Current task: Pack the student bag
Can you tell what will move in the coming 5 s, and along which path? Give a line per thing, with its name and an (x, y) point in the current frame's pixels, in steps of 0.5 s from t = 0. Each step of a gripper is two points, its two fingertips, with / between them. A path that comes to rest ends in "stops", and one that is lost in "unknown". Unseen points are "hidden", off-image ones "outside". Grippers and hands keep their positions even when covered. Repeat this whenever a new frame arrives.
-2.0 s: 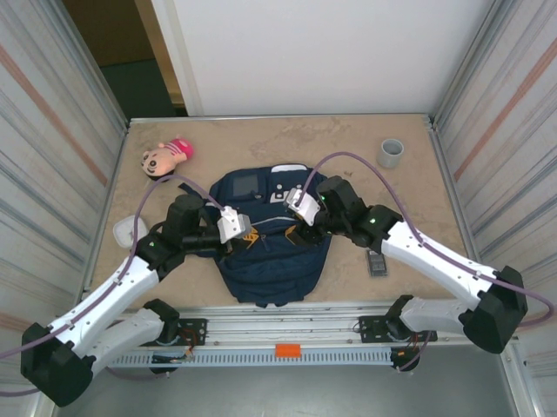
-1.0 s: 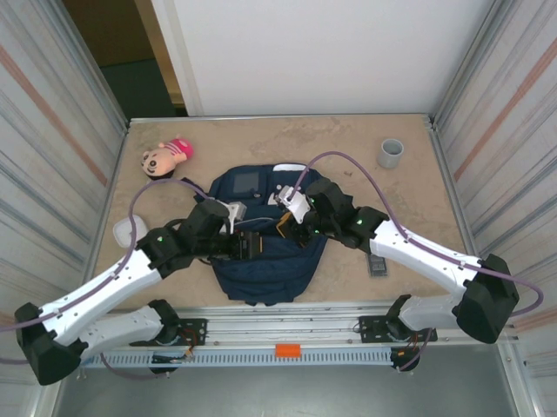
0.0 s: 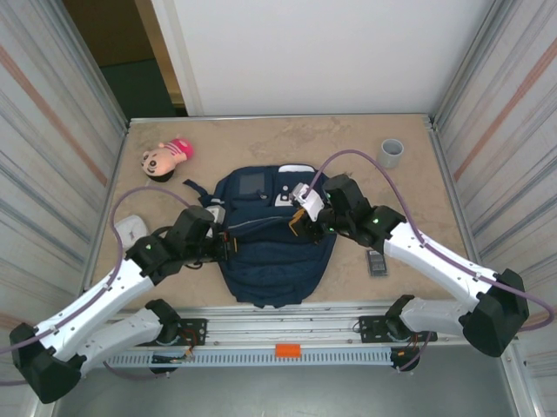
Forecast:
navy blue backpack: (273, 234) (278, 232) (280, 234) (283, 237) (291, 237) (292, 240) (292, 242) (284, 245) (277, 246) (271, 238) (261, 224)
robot's left gripper: (233, 245)/(234, 245) (246, 247)/(246, 247) (245, 245)/(246, 245) (238, 233)/(238, 233) (242, 221)/(244, 222) (229, 211)/(243, 221) (254, 222)/(259, 247) (256, 224)/(256, 225) (240, 221)/(241, 223) (237, 218)/(238, 219) (219, 203)/(229, 213)
robot's right gripper: (291, 224)/(292, 222) (265, 241)/(274, 220) (260, 235)/(261, 234) (272, 230)/(272, 229) (274, 228)/(274, 227) (275, 232)/(276, 231) (275, 234)/(275, 233) (281, 235)/(283, 223) (301, 241)/(308, 225) (304, 221)/(304, 221) (289, 193)/(289, 193)

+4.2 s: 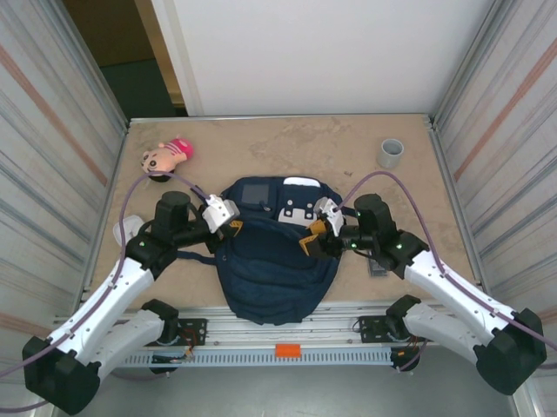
navy blue backpack: (277, 247) (267, 233) (261, 224) stops
dark grey calculator: (376, 262) (376, 262) (376, 262) (376, 262) (376, 262) (376, 262) (376, 262) (370, 255) (361, 241) (358, 235) (339, 231)
robot's left gripper: (240, 221)/(241, 222) (229, 212)/(230, 213) (220, 190)/(234, 207) (245, 195)/(253, 215) (246, 196)/(247, 197) (242, 194)/(243, 195) stops
robot's right gripper: (301, 242)/(306, 232) (295, 207)/(295, 207) (288, 193)/(288, 193) (286, 193)/(286, 193) (291, 190)/(300, 183) (366, 208)/(388, 215) (364, 245)/(382, 255) (358, 249)/(375, 259) (340, 221)/(358, 229) (347, 240)/(371, 242) (348, 237)/(364, 237)

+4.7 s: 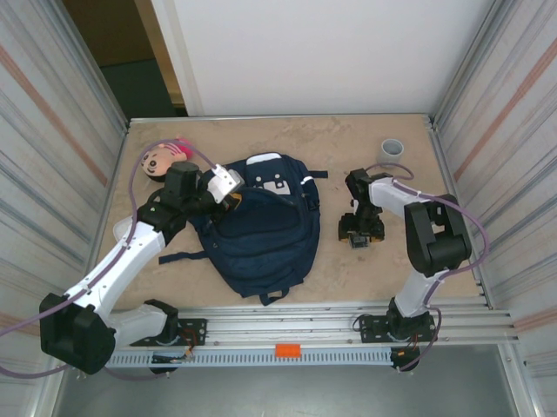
dark grey calculator: (359, 235) (326, 228) (294, 221) (267, 214) (261, 212) (259, 212) hidden hidden hidden (271, 233) (271, 232)
robot's left gripper: (239, 195)/(240, 196) (239, 195)/(240, 196) (238, 195)/(239, 196) (242, 196)/(243, 197) (241, 195)/(242, 196) (251, 217)/(252, 218) (258, 246)/(256, 265) (218, 212)/(230, 236) (209, 212)/(224, 227) (214, 217)/(224, 235) (223, 231)/(228, 250)
robot's right gripper: (346, 241)/(369, 241) (348, 233)/(364, 234) (316, 206)/(331, 200) (264, 231)/(275, 216) (260, 223)/(275, 204) (285, 210)/(304, 195) (289, 225)/(306, 209) (267, 257)/(271, 234) (266, 255)/(268, 233) (275, 227)/(276, 226) (277, 224)/(278, 223)

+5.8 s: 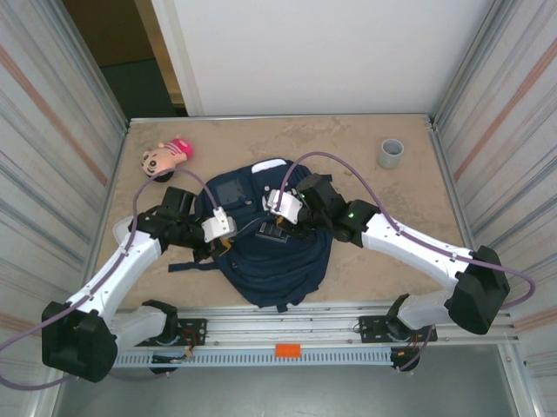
navy blue backpack: (267, 231) (267, 233) (267, 233) (267, 233) (269, 234) (281, 227) (289, 221) stops
robot's left gripper: (230, 245)/(230, 246) (233, 245)/(233, 246) (233, 246)/(233, 246) (234, 248)/(234, 248) (244, 259)/(244, 259) (250, 252)/(252, 269) (254, 228)/(256, 251) (270, 227)/(271, 243) (280, 235)/(280, 235) stops
robot's right gripper: (279, 219)/(279, 218) (281, 226)/(295, 212) (267, 249)/(282, 257) (261, 234)/(267, 241) (266, 235)/(266, 235) (279, 231)/(279, 231) (294, 217)/(294, 217) (295, 216)/(295, 216) (305, 216)/(314, 218) (303, 243)/(317, 241) (287, 241)/(302, 238)

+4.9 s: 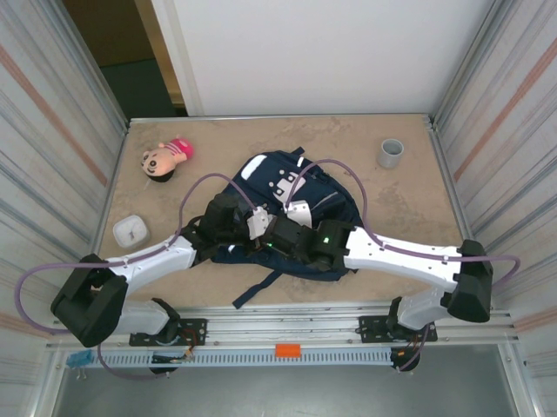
robot's right gripper: (285, 241)/(301, 238) (296, 235)/(300, 235) (298, 234)/(300, 234) (299, 235)/(299, 235) (292, 242)/(303, 242) (295, 237)/(303, 238) (300, 234)/(300, 234) (314, 233)/(314, 233) (300, 242)/(314, 240) (293, 243)/(308, 240) (306, 239)/(306, 239)

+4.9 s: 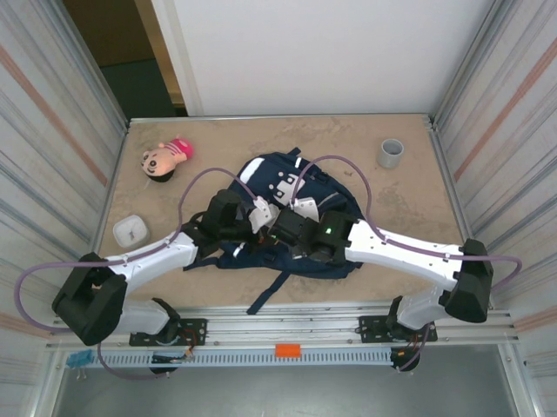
navy blue backpack: (292, 219) (291, 219) (290, 220) (290, 219) (288, 215) (292, 215) (292, 215) (292, 215) (291, 215) (284, 216) (277, 216)
robot's left gripper: (284, 234)/(284, 234) (282, 232)/(282, 232) (275, 224)/(281, 238) (243, 229)/(260, 230) (229, 235)/(242, 227) (233, 208)/(245, 197) (248, 241)/(256, 229) (267, 241)/(273, 230) (271, 232)/(271, 231) (253, 226)/(253, 226) (232, 214)/(236, 208)
robot's right gripper: (304, 239)/(304, 238) (318, 237)/(318, 237) (320, 243)/(320, 243) (317, 249)/(317, 249) (296, 258)/(296, 258) (276, 247)/(276, 247) (277, 246)/(277, 246) (277, 246)/(277, 246) (286, 247)/(286, 247) (310, 241)/(310, 241) (288, 245)/(288, 245)

